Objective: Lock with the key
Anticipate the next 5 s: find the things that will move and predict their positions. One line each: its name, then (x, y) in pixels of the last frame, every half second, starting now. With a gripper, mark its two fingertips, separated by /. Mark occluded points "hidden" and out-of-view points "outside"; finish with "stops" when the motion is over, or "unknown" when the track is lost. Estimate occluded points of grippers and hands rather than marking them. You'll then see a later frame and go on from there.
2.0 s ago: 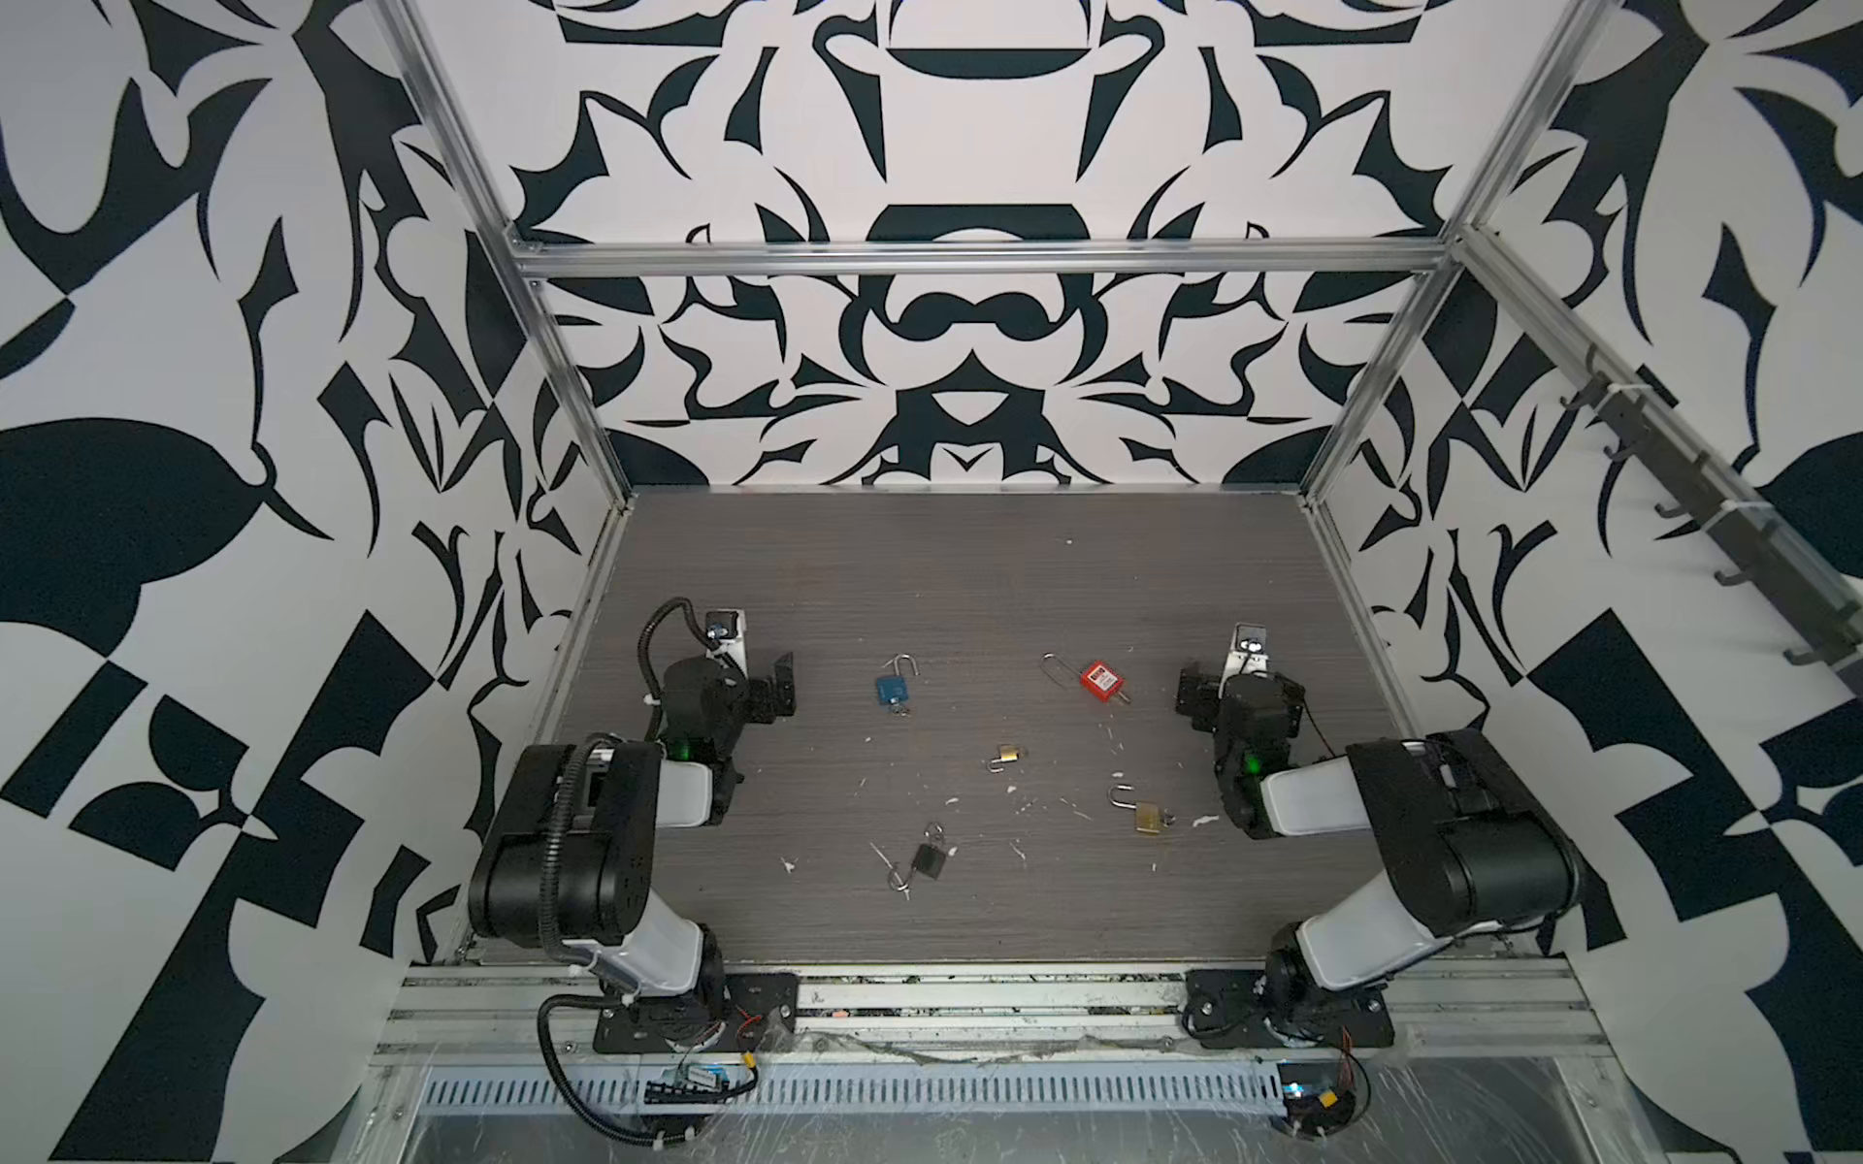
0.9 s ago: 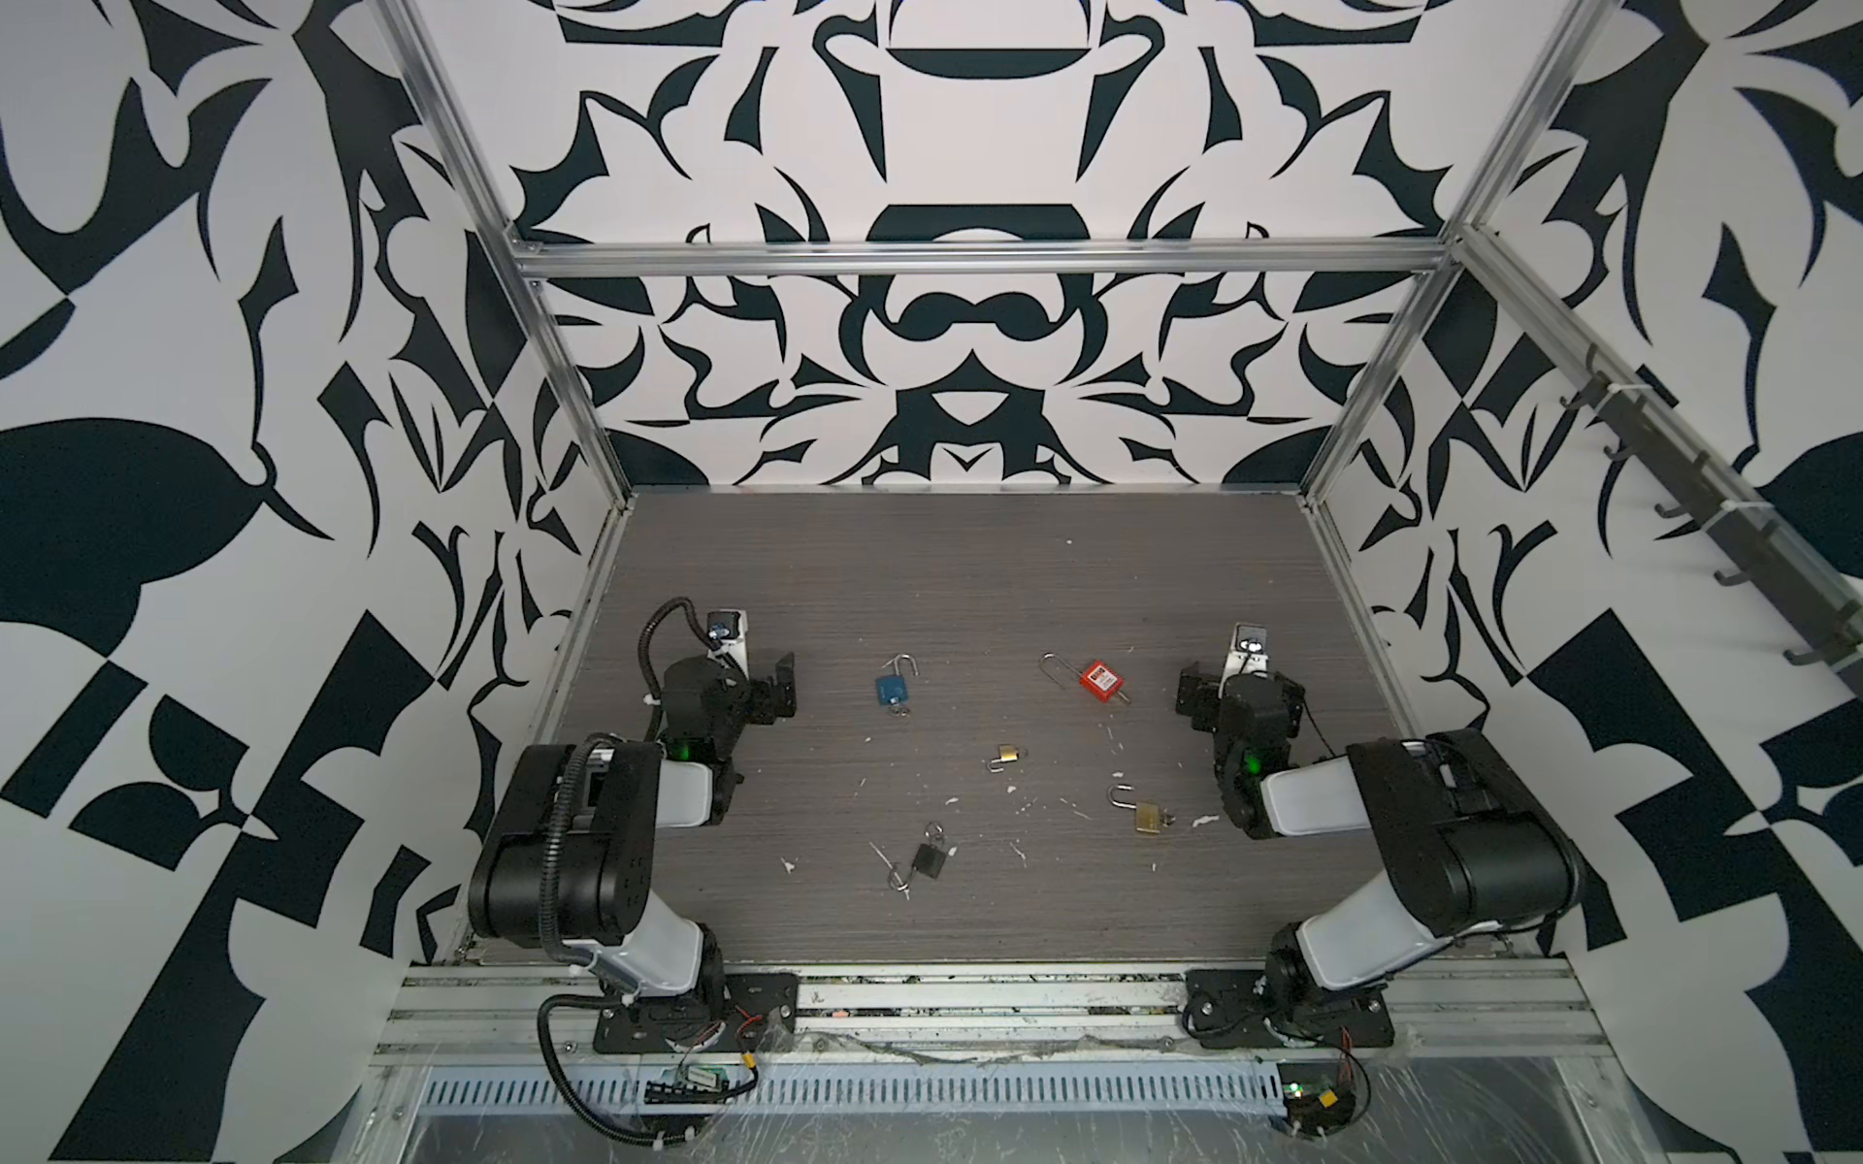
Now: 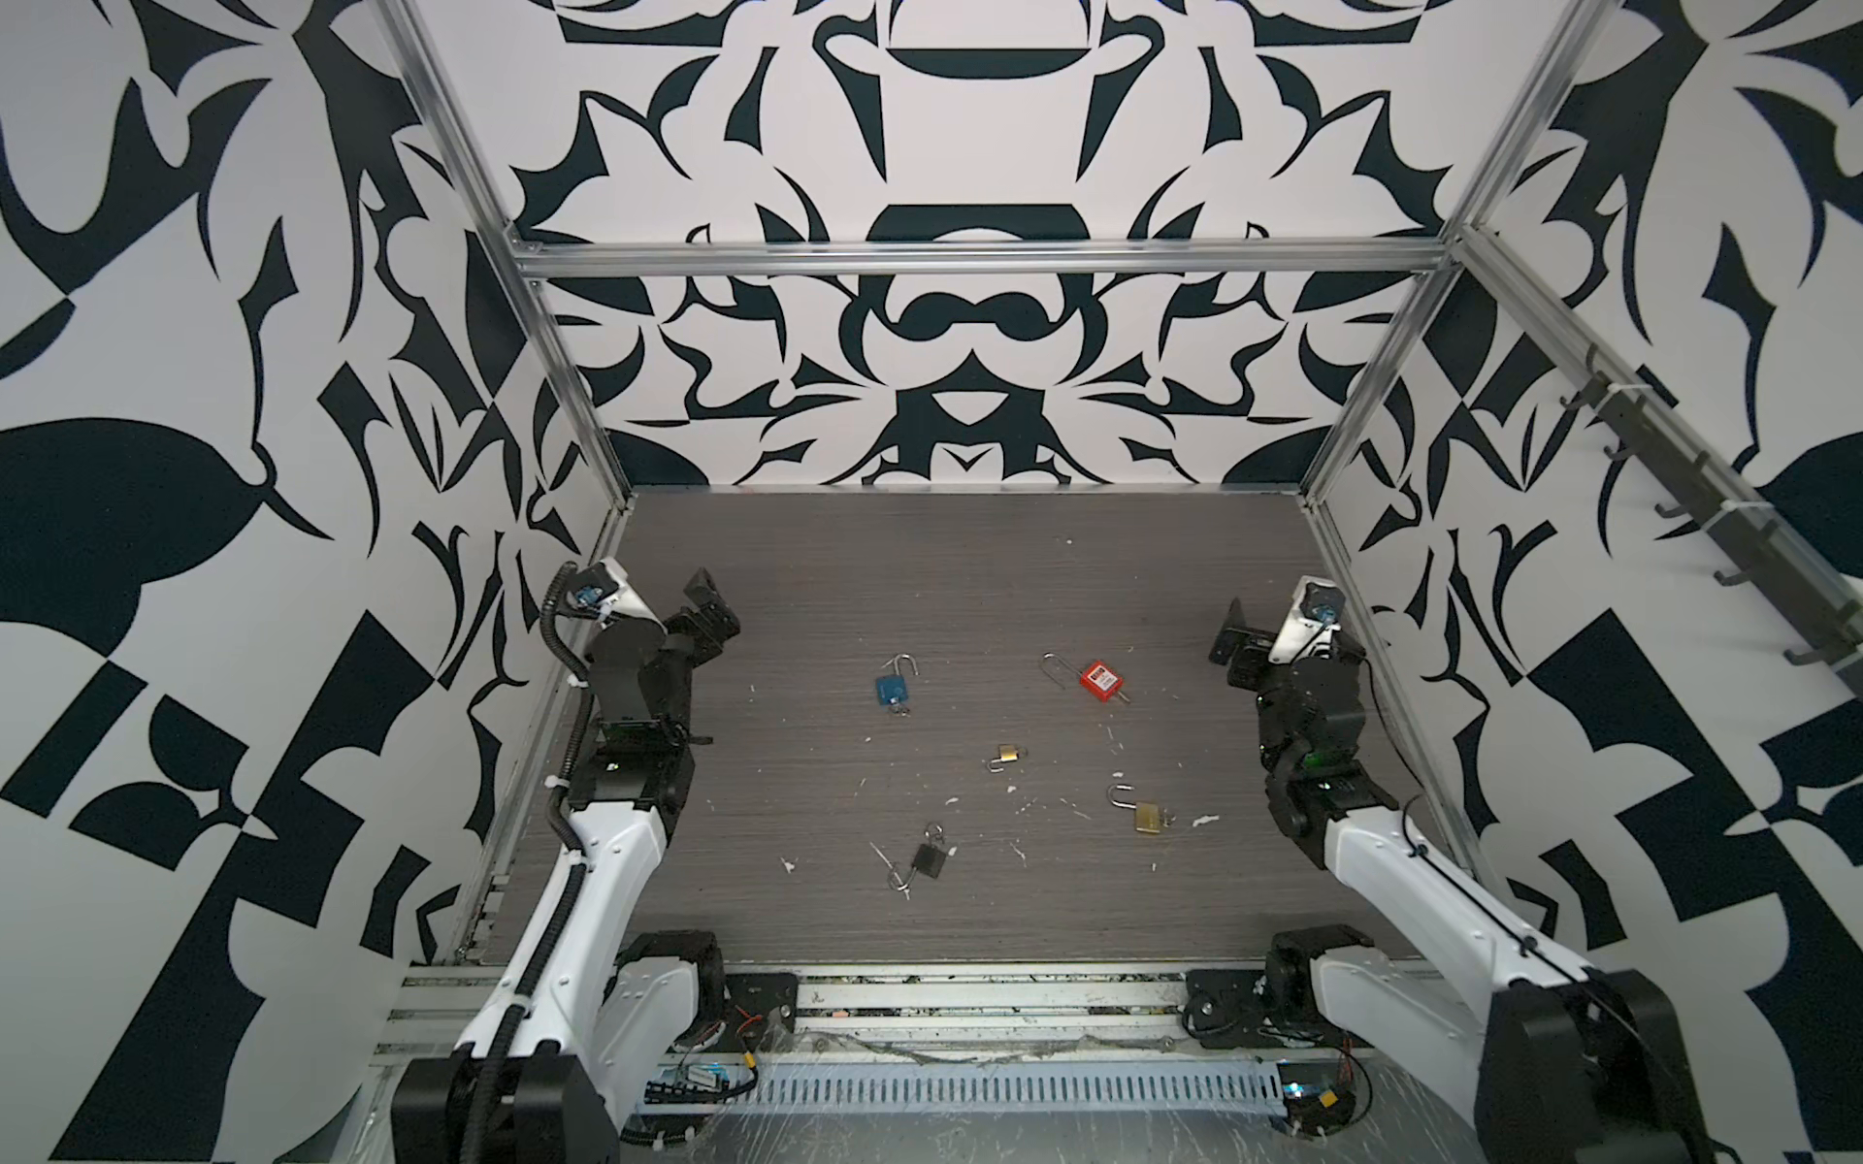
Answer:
robot's left gripper: (632, 613)/(702, 573) (661, 629)/(718, 578) (780, 659)/(854, 634) (806, 749)/(884, 733) (790, 786)/(868, 766) (768, 807)/(840, 768) (756, 830)/(820, 777) stops
robot's right gripper: (1237, 601)/(1322, 619) (1244, 587)/(1305, 625) (1124, 623)/(1181, 635) (977, 754)/(1023, 710) (960, 847)/(986, 777) (948, 884)/(944, 803) (932, 889)/(912, 820) (930, 891)/(913, 839) (928, 887)/(917, 853) (933, 891)/(919, 848) (944, 891)/(928, 853)

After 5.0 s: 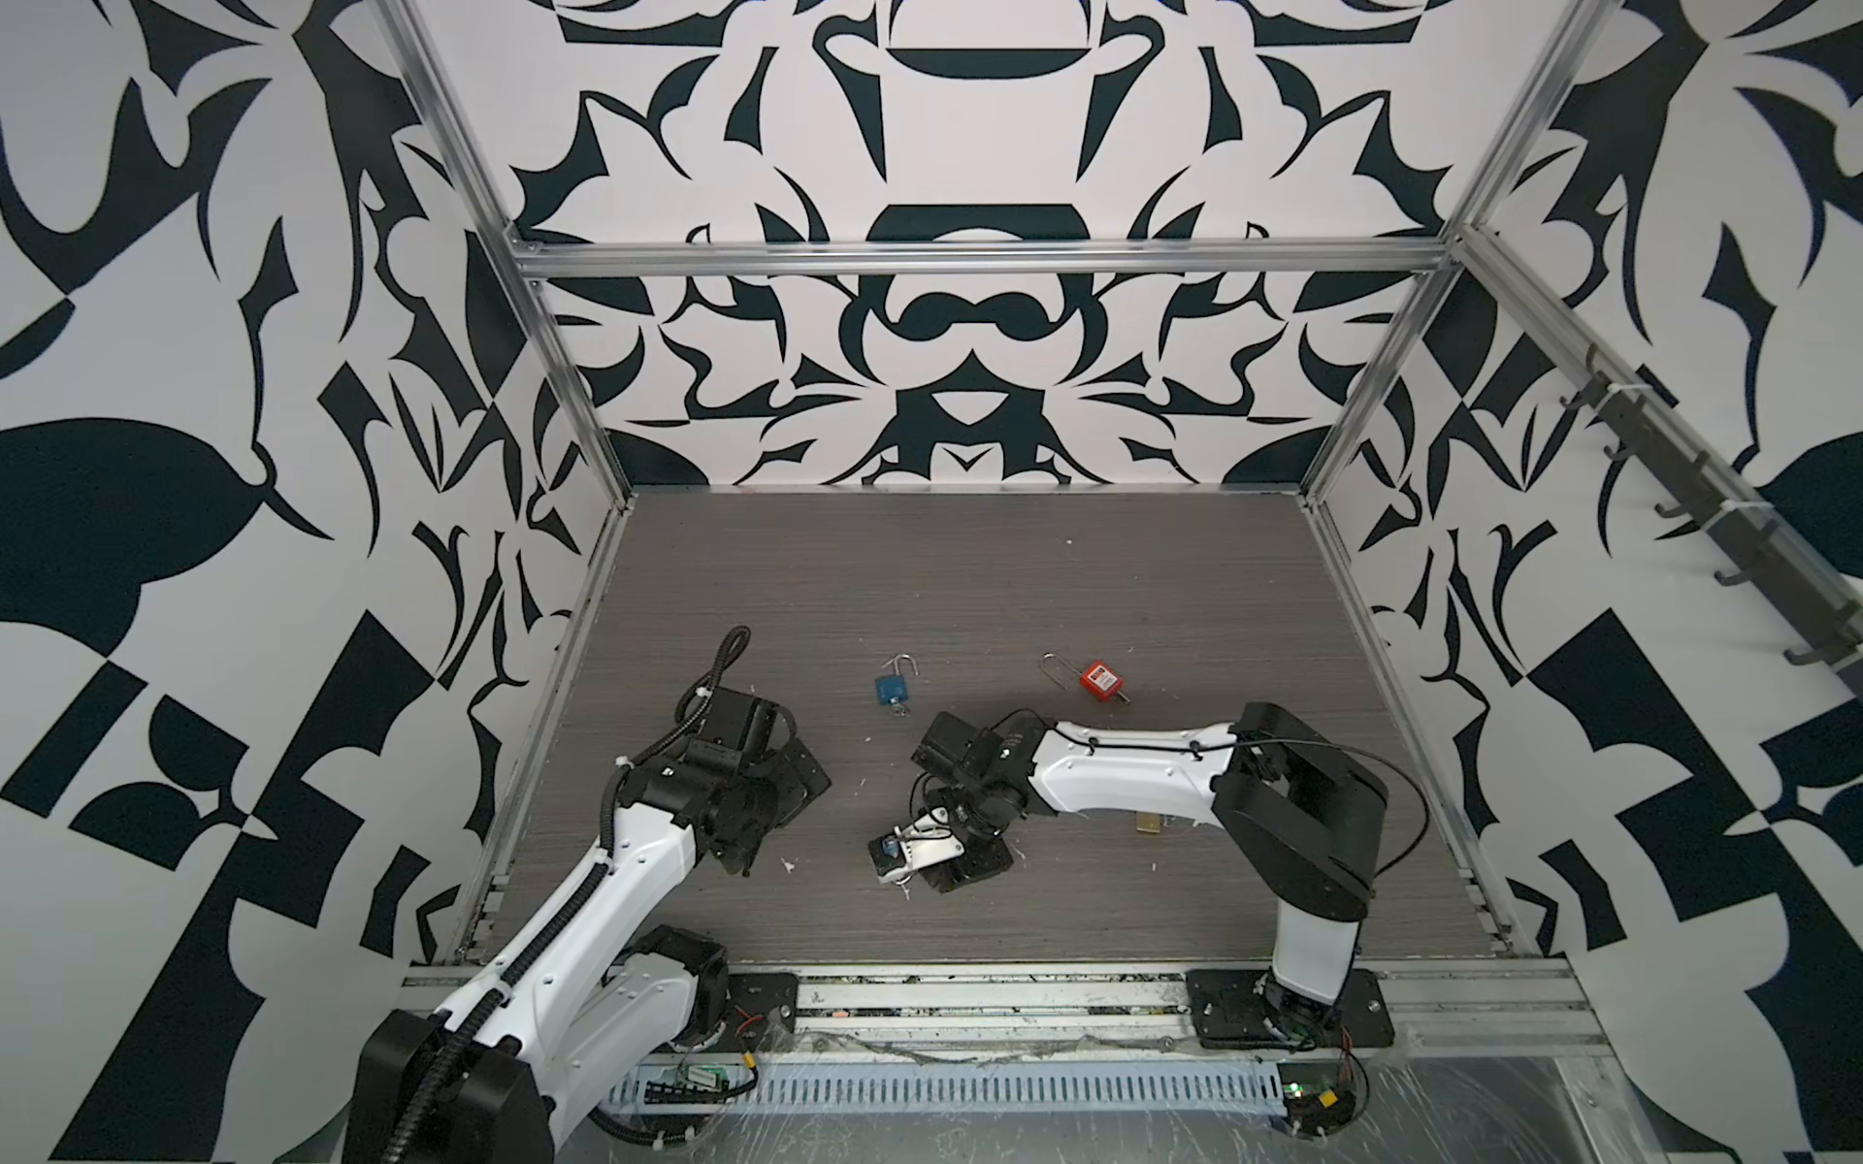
small silver key with ring: (902, 879) (905, 879) hidden hidden hidden hidden (967, 850) stops
robot's left gripper: (758, 835)/(819, 780) (757, 841)/(818, 786) (755, 838)/(815, 782) (749, 836)/(810, 780) (746, 832)/(808, 777) (760, 824)/(817, 763) (855, 818)/(914, 761) (918, 861)/(970, 812) (932, 875)/(970, 825) stops
robot's right gripper: (944, 891)/(928, 853) (940, 885)/(927, 854) (922, 855)/(922, 829) (935, 829)/(952, 811) (934, 848)/(958, 829) (944, 793)/(999, 751) (1061, 716)/(1137, 717) (1100, 719)/(1177, 730) (1099, 718)/(1176, 726) stops

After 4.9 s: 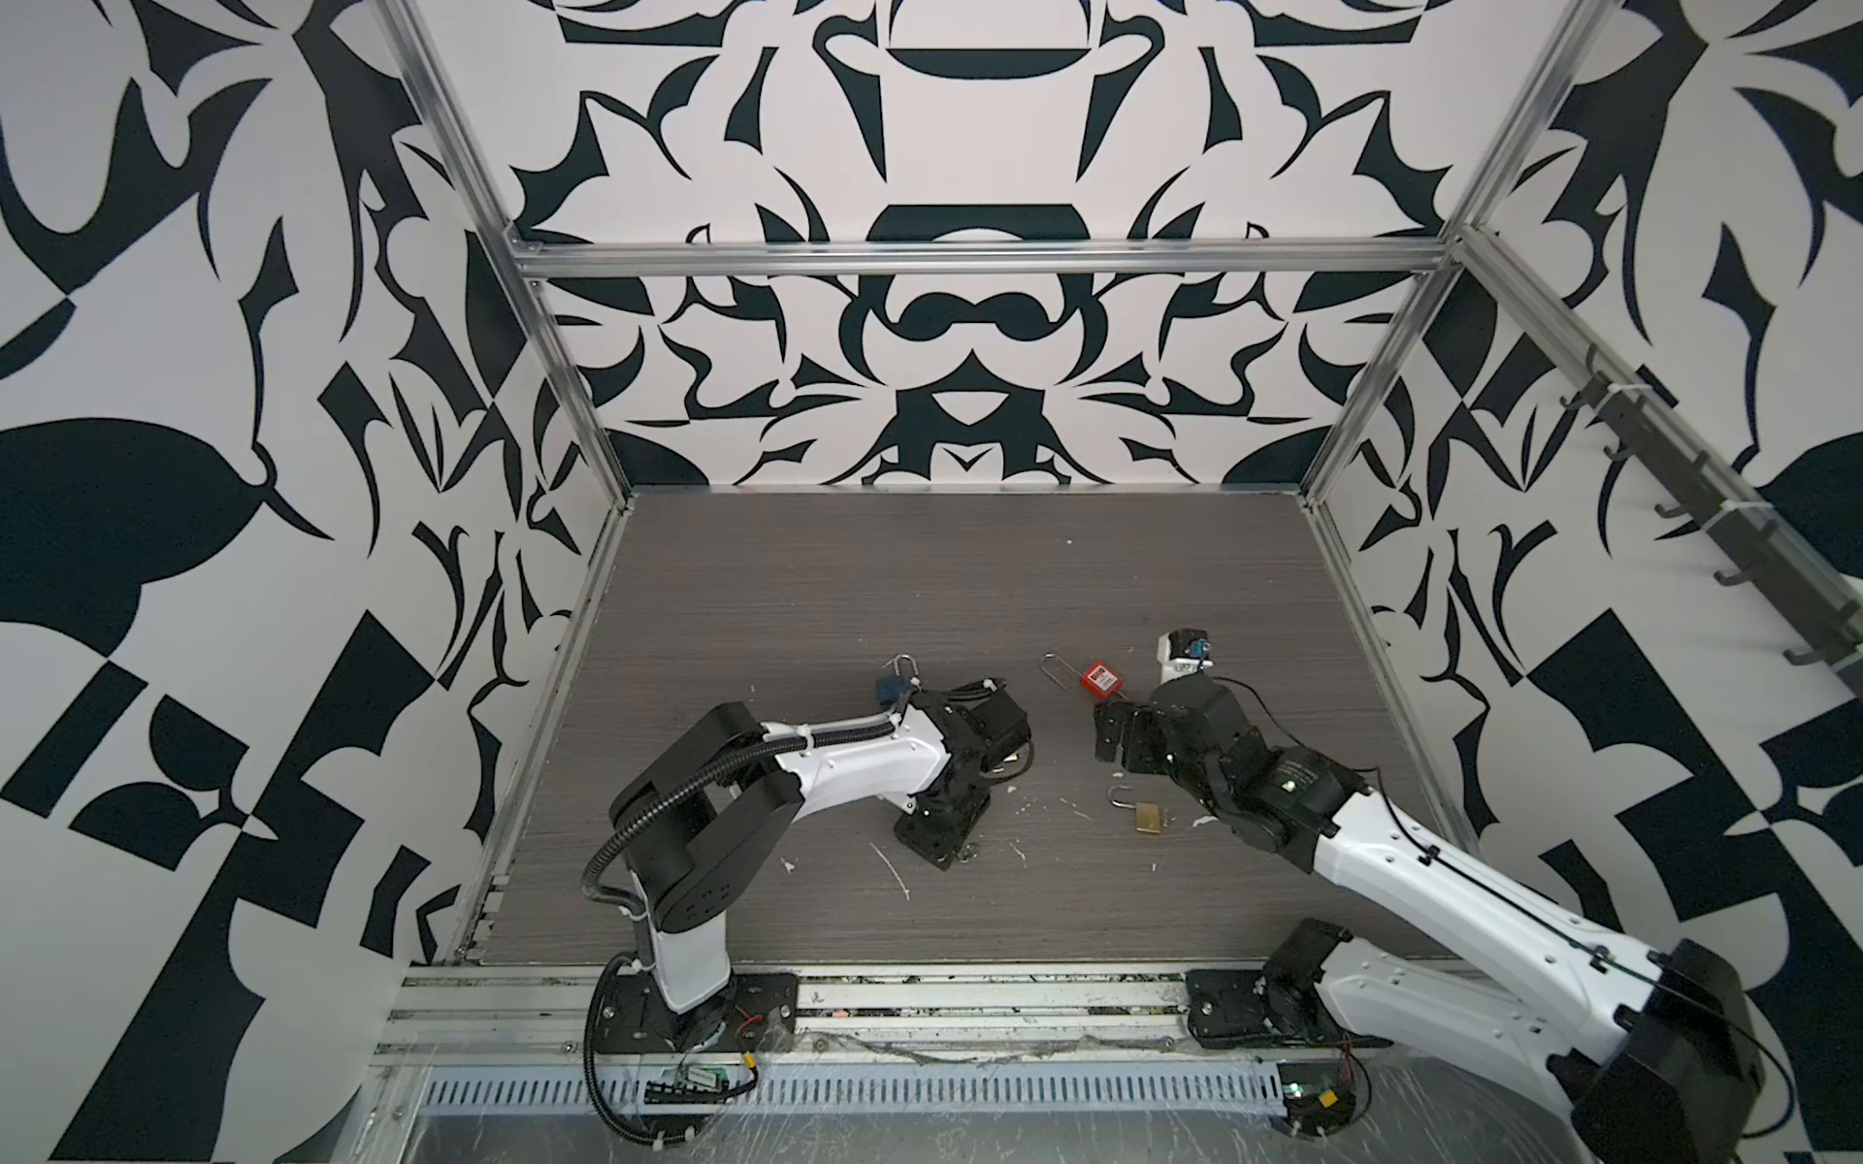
small silver key with ring: (969, 850) (969, 847) hidden hidden (1007, 762) (1010, 757) (1010, 755) (1012, 748) (1009, 738) stops
robot's left gripper: (935, 862)/(959, 829) (937, 843)/(952, 826) (953, 695)/(975, 702) (963, 751)/(970, 777) (984, 751)/(990, 777) (989, 737)/(996, 760) (994, 746)/(1000, 768) (991, 752)/(997, 775) (982, 741)/(990, 762) stops
robot's right gripper: (1099, 708)/(1176, 715) (1100, 704)/(1177, 711) (1109, 636)/(1191, 637) (1061, 680)/(1121, 679) (1045, 728)/(1088, 721) (1022, 772)/(1057, 752) (1015, 752)/(1052, 737) (1024, 733)/(1068, 719) (1012, 716)/(1041, 717) (1004, 722)/(1025, 724) (1000, 723)/(1011, 725)

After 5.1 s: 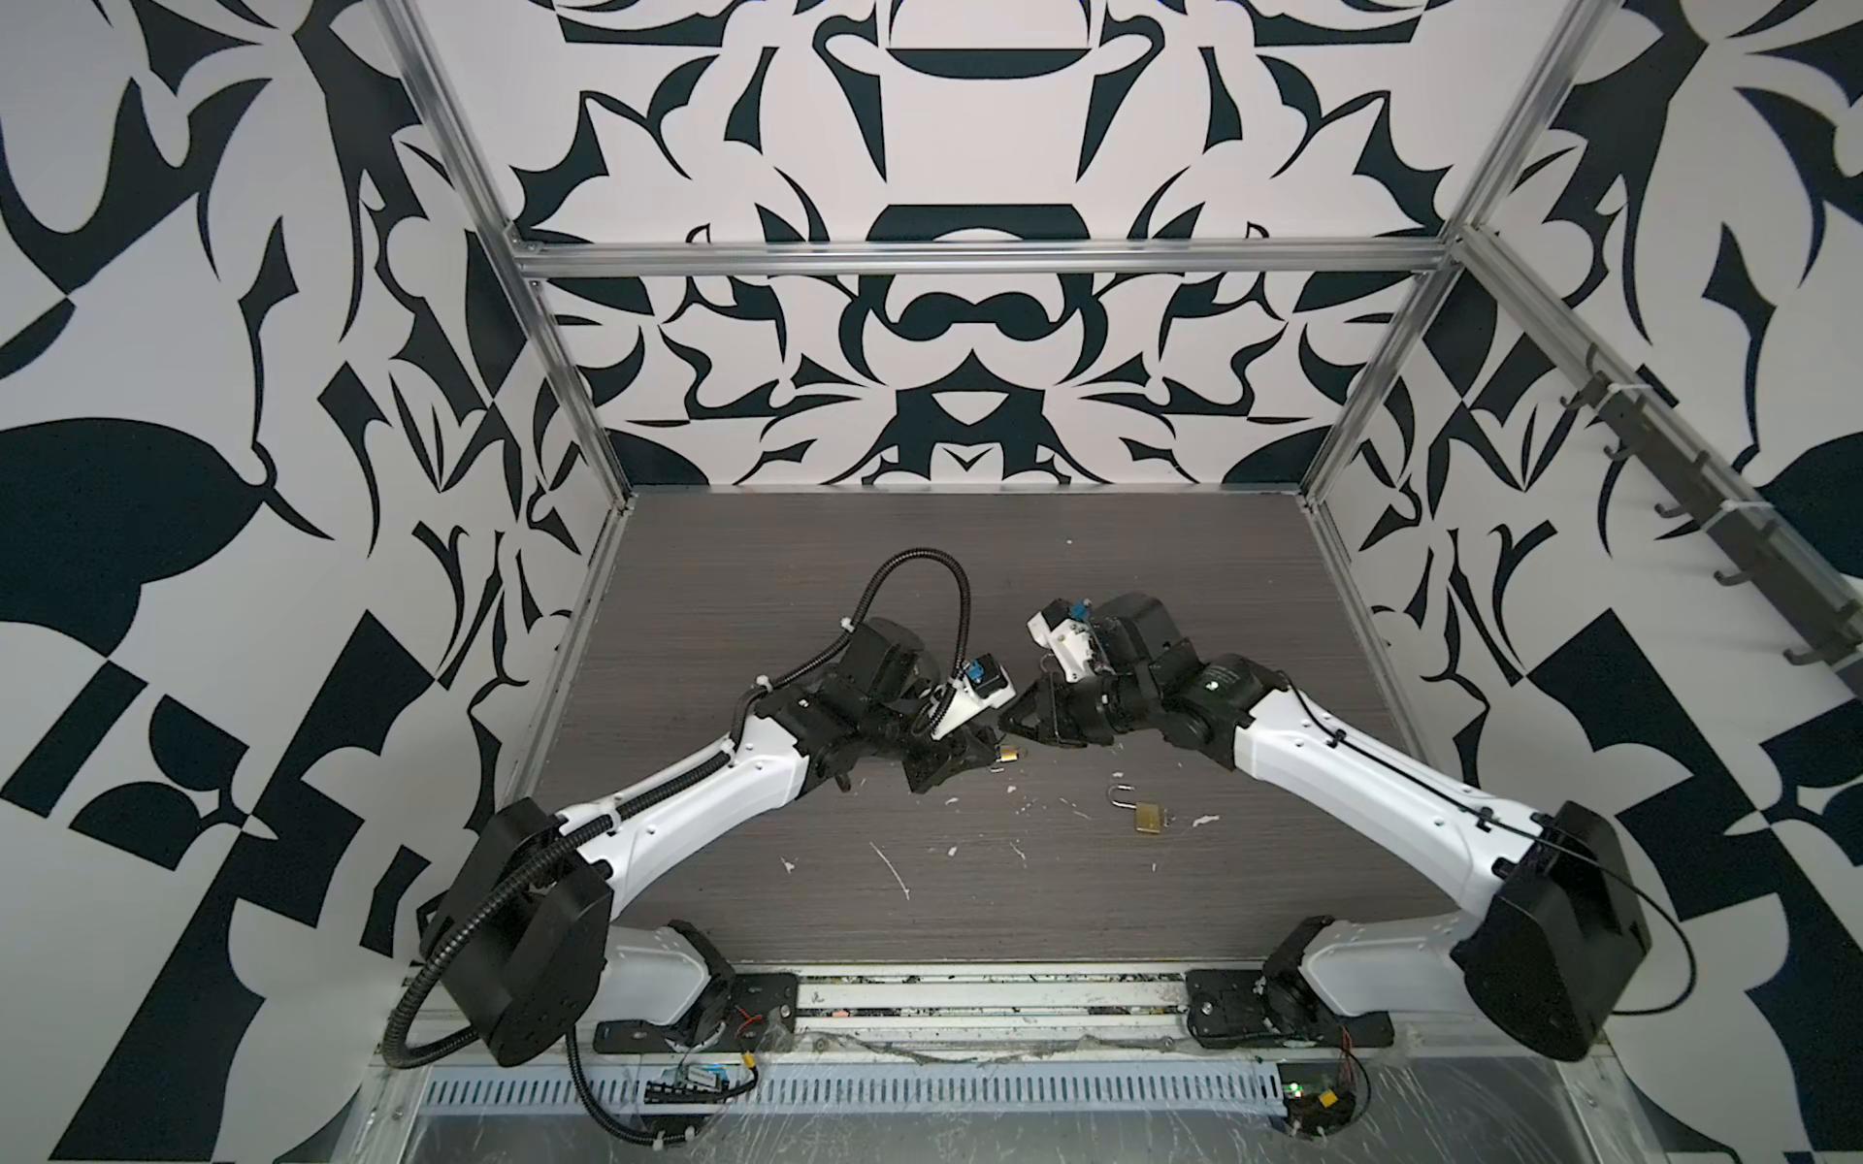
black padlock: (990, 742) (990, 742) (990, 742) (990, 742) (990, 742) (985, 737) (982, 731) (988, 714) (973, 692) (944, 673) (952, 681)
small silver key with ring: (1004, 727) (1004, 727) (1004, 727) (1004, 727) (1004, 727) hidden hidden hidden hidden (964, 687) (975, 695)
robot's left gripper: (982, 735)/(991, 756) (982, 736)/(991, 757) (982, 731)/(992, 753) (987, 731)/(997, 752) (987, 733)/(997, 755) (983, 729)/(994, 749) (980, 719)/(992, 738) (989, 700)/(1000, 719) (974, 703)/(989, 719) (945, 684)/(958, 676) (961, 696)/(968, 681)
robot's right gripper: (1000, 723)/(1009, 724) (1001, 725)/(1004, 726) (999, 725)/(1002, 725) (998, 724)/(1000, 724) (996, 729)/(998, 729) (991, 726)/(994, 726) (985, 718)/(987, 718) (991, 693)/(999, 693) (1024, 606)/(1059, 604) (1035, 649)/(1061, 643) (996, 694)/(1012, 687)

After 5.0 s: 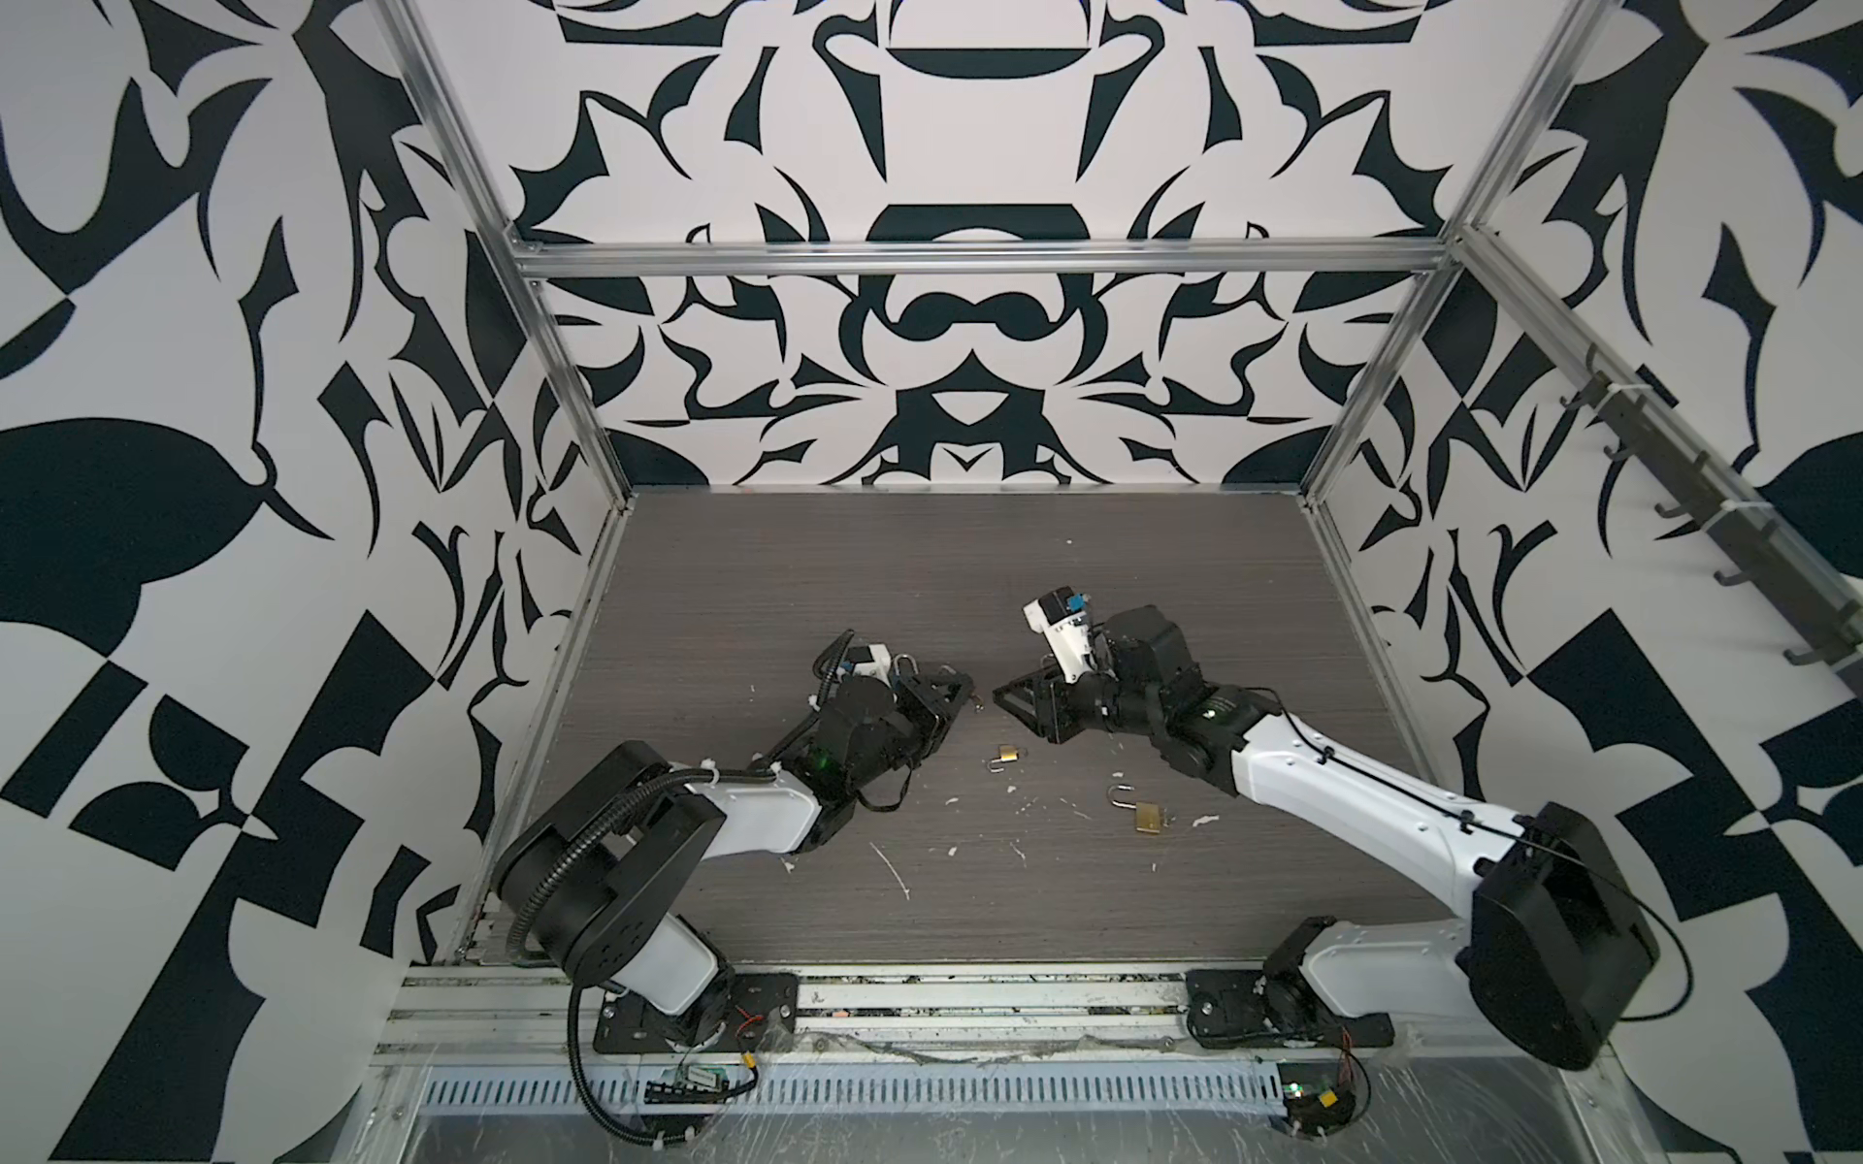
small silver key with ring: (975, 695) (979, 699) (981, 701) (981, 701) (981, 701) (979, 699) (975, 742) (998, 754) (1007, 762) stops
robot's left gripper: (961, 696)/(968, 681) (966, 698)/(973, 684) (970, 695)/(978, 682) (971, 695)/(979, 681) (972, 696)/(979, 682) (968, 692)/(979, 678) (925, 675)/(935, 660) (916, 710)/(934, 700) (924, 838)/(946, 844) (912, 860)/(933, 871) (907, 862)/(930, 875)
robot's right gripper: (996, 694)/(1012, 687) (983, 705)/(997, 699) (979, 705)/(989, 700) (985, 700)/(987, 700) (986, 700)/(986, 700) (981, 699)/(982, 699) (980, 737)/(981, 737) (1002, 741)/(1003, 740) (1013, 754)/(1014, 753) stops

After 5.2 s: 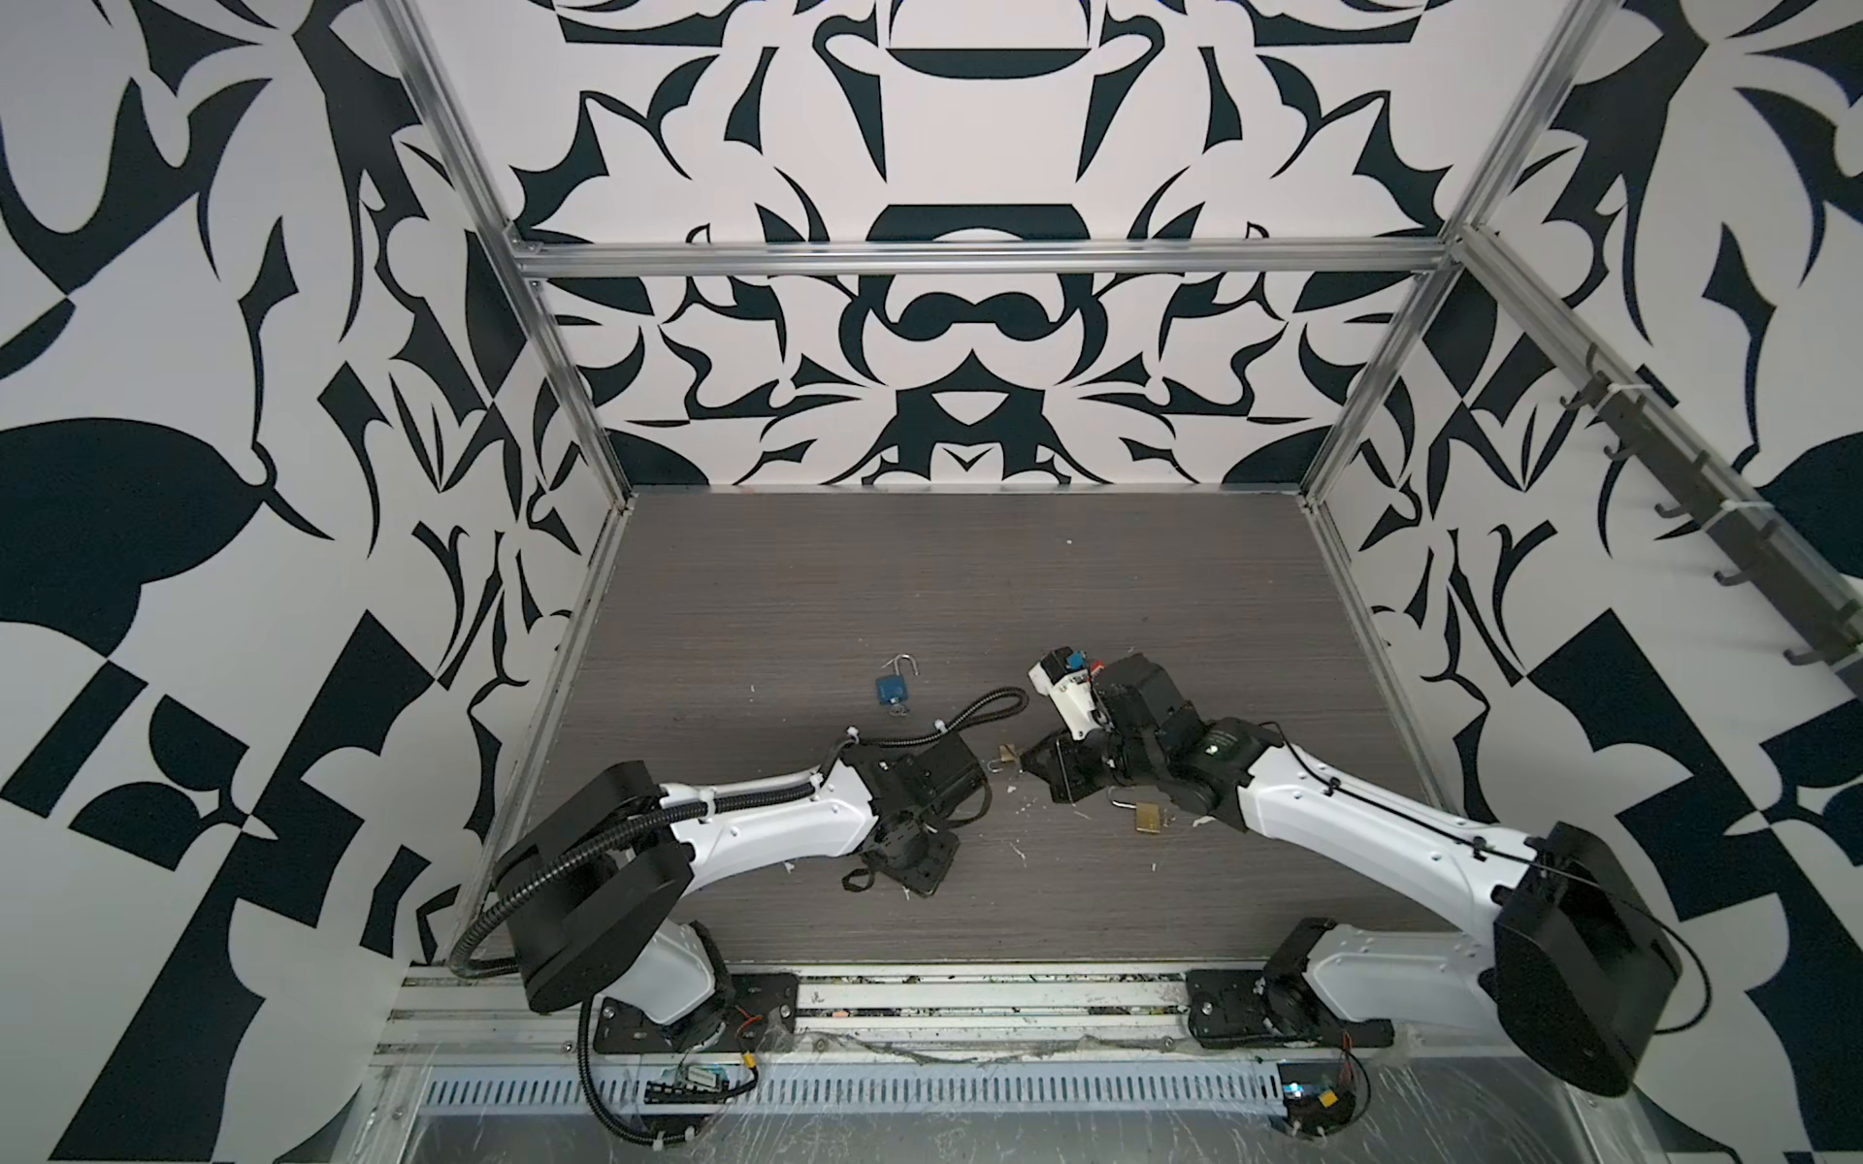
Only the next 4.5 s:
small silver key with ring: (1019, 771) (1021, 774) (996, 808) (969, 844) (954, 864) stops
robot's left gripper: (905, 859)/(933, 876) (903, 798)/(950, 826) (812, 668)/(886, 667) (819, 689)/(892, 689) (820, 687)/(893, 687) (816, 686)/(890, 686) (814, 686)/(888, 686) (812, 686)/(886, 685) (796, 678)/(873, 670) (803, 724)/(870, 688)
robot's right gripper: (1022, 762)/(1023, 761) (1025, 767)/(1027, 767) (1003, 820)/(1004, 820) (972, 863)/(973, 863) (960, 864)/(961, 864) (953, 870)/(957, 871) (947, 871)/(953, 871) (942, 867)/(950, 868) (981, 732)/(1017, 731) (1047, 718)/(1109, 708)

